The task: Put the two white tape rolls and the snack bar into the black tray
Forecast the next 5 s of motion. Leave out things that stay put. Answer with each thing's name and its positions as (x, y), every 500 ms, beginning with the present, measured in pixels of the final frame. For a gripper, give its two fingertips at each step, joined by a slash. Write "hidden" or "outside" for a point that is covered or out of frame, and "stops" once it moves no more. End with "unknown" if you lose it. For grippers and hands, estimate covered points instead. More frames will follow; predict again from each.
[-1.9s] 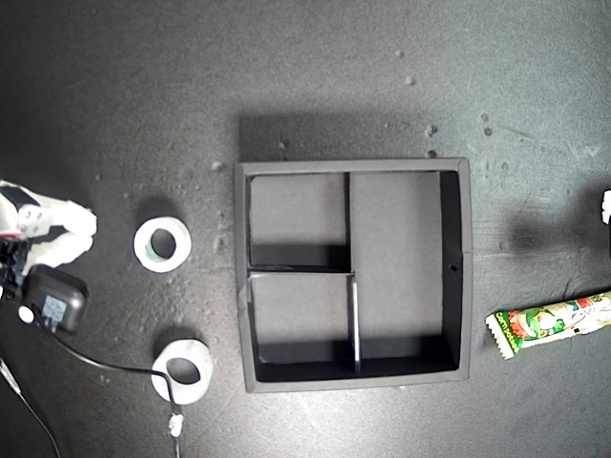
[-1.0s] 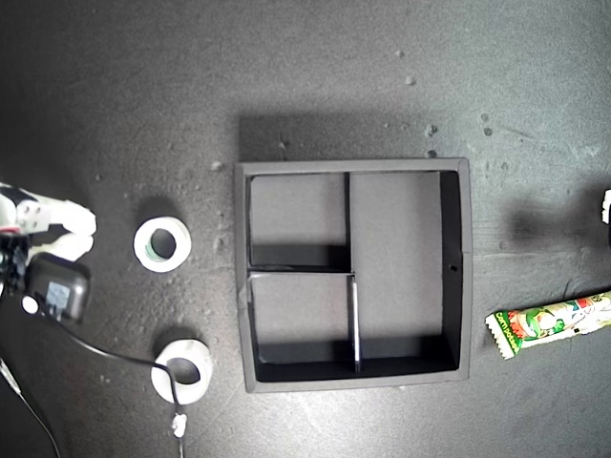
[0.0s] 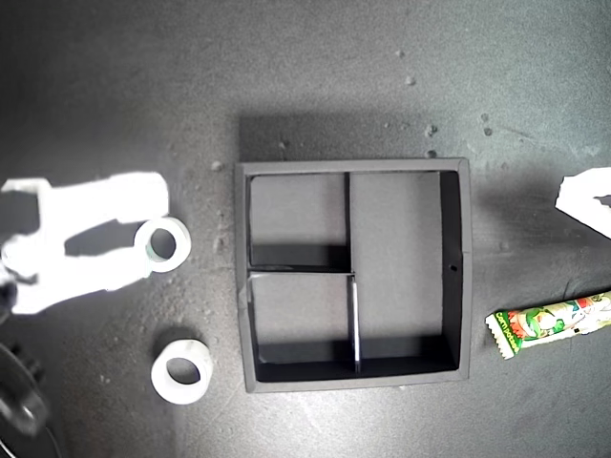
small white tape roll: (162, 244) (162, 244) (162, 244) (160, 245) (157, 244) (146, 231) (153, 234) (269, 282) (307, 287) (290, 319) (287, 336)
left gripper: (163, 197)/(147, 261) (232, 250)/(194, 271) (170, 243)/(137, 261) (171, 246)/(143, 261) (166, 246)/(146, 257) (146, 233)/(142, 250) (148, 235)/(151, 259) (275, 283)/(260, 297) (311, 291)/(293, 302) (295, 316)/(278, 326) (316, 320)/(260, 339)
right gripper: (558, 202)/(563, 184) (557, 223)/(559, 205) (557, 235)/(559, 218) (557, 232)/(559, 215) (556, 231)/(559, 212) outside (580, 294)/(578, 260) (603, 363)/(598, 296) (594, 341)/(591, 273) (588, 334)/(578, 265) (580, 320)/(567, 274)

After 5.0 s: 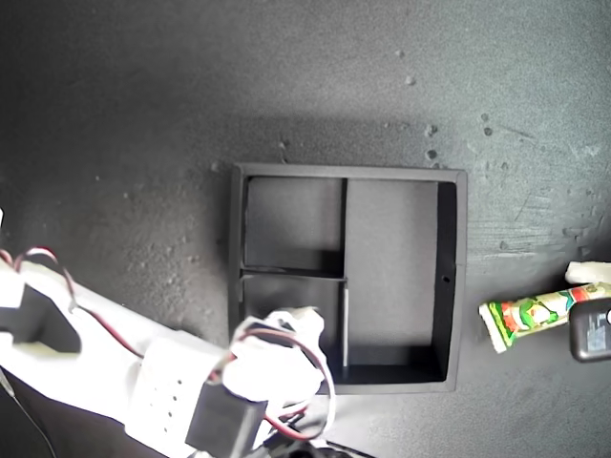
large white tape roll: hidden (182, 371) (182, 371) (182, 371) (178, 367) (170, 351) (159, 343) (147, 336) (191, 280) (232, 244) (270, 221)
green wrapped snack bar: (578, 304) (595, 263) (600, 180) (569, 186) (559, 199) (562, 213) (558, 206) (554, 200) (524, 223) (493, 240) (459, 254)
left gripper: (316, 320)/(260, 339) (203, 270)/(162, 324) (150, 333)/(120, 371) (184, 380)/(144, 395) (183, 367)/(160, 381) (176, 351)/(156, 367) (166, 344)/(148, 362) (156, 337)/(139, 357) (199, 281)/(182, 298) (239, 245)/(220, 259) (276, 221)/(255, 235)
right gripper: (580, 320)/(567, 274) (597, 302)/(593, 266) outside (566, 210)/(585, 172) (555, 224)/(575, 186) (557, 238)/(577, 201) (547, 229)/(570, 192) (537, 220)/(563, 184) (510, 234)/(505, 213) (480, 248)/(461, 236) (449, 263)/(427, 254)

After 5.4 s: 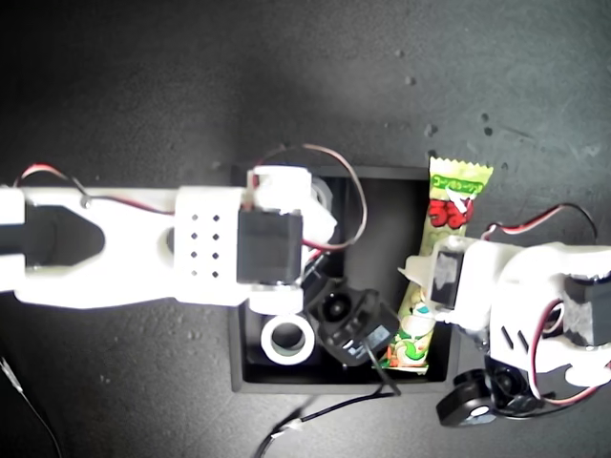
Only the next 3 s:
green wrapped snack bar: (432, 265) (421, 263) (414, 262) stops
left gripper: (305, 202)/(283, 216) (182, 188)/(163, 231) (106, 191)/(90, 245) (100, 221)/(90, 257) (94, 251)/(89, 270) (100, 254)/(96, 273) (92, 248)/(87, 263)
right gripper: (424, 275)/(400, 269) (424, 272)/(370, 245) (425, 270)/(352, 230) outside outside (579, 239)/(579, 221) (605, 234)/(604, 217)

